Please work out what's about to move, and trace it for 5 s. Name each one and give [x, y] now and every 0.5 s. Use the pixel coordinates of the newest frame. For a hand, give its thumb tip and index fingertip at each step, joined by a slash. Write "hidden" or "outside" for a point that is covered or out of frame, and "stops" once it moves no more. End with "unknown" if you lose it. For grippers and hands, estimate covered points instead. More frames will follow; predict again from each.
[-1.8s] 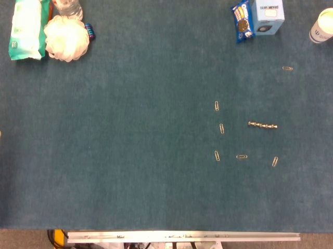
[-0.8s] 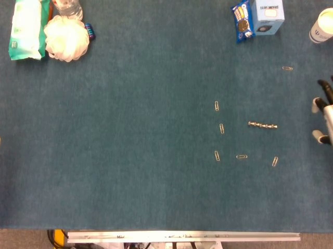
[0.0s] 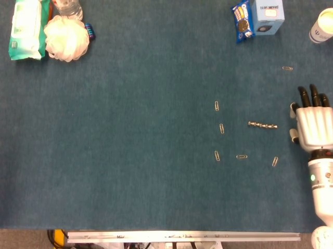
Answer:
metallic beaded magnet rod: [263, 125] [263, 125] [263, 125] [263, 125] [263, 125] [263, 125] [262, 123] [263, 125] [270, 133] [274, 147] [267, 154]
right robot hand: [292, 131]/[292, 116] [283, 133]/[282, 119] [277, 133]/[275, 120] [274, 132]/[272, 121] [271, 131]/[270, 121] [271, 130]/[269, 122] [270, 128]/[269, 121] [273, 129]/[272, 122] [280, 136]/[279, 129] [285, 150]/[283, 143] [278, 156]/[276, 150]

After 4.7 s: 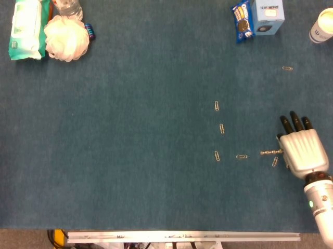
metallic beaded magnet rod: [275, 152] [262, 156] [254, 156] [277, 160] [296, 164] [298, 162] [293, 160] [282, 157] [273, 149] [284, 146] [289, 147]
metal paper clip: [241, 157] [243, 157] [238, 156] [261, 159] [280, 162] [282, 160] [277, 158] [266, 155] [257, 148] [272, 144] [277, 143]
metal paper clip: [275, 161] hidden hidden [275, 161] [275, 161] [275, 161] [275, 162] [268, 161] [259, 153] [270, 146] [275, 144]
right robot hand: [286, 155]/[284, 148] [273, 158]/[271, 151] [264, 158]/[262, 151] [287, 162]/[285, 156] [305, 167]/[304, 160] [307, 165]/[306, 158] [303, 163]/[301, 156] [292, 159]/[290, 152] [282, 151]/[281, 144] [289, 148]/[283, 127] [306, 149]/[298, 114]

